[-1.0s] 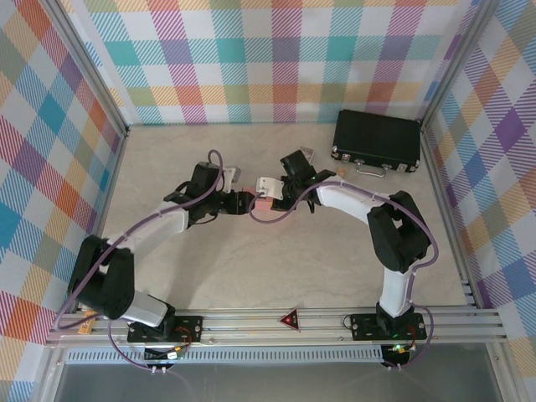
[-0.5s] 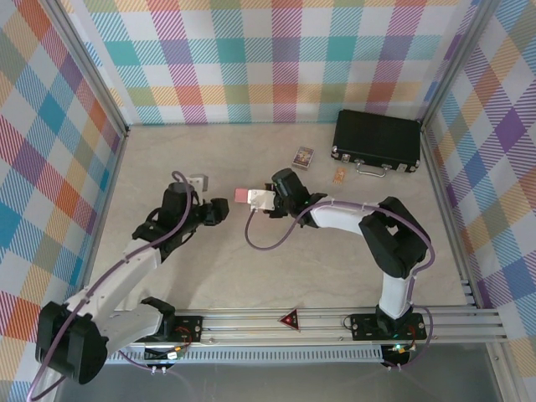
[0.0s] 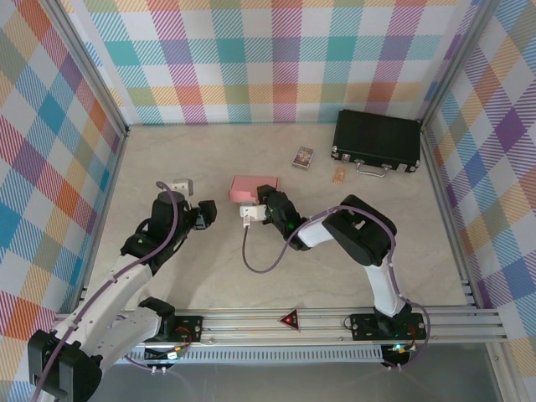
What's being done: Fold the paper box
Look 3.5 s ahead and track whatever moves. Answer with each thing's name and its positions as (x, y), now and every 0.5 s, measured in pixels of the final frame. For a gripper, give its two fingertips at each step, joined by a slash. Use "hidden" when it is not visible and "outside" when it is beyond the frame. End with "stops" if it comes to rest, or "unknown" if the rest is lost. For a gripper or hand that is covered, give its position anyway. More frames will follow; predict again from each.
pink paper box: (254, 189) (253, 193) (255, 208) stops
robot's left gripper: (189, 205)/(209, 203) (188, 206)/(208, 204) (187, 207)/(208, 205) (188, 210)/(209, 208) (164, 205)/(192, 202) (163, 204)/(192, 201) (169, 198)/(197, 196) (172, 200)/(200, 198)
robot's right gripper: (259, 198)/(259, 189) (257, 205)/(257, 188) (258, 226)/(259, 203) (268, 235)/(275, 209) (324, 189)/(348, 179) (357, 196)/(383, 197) stops

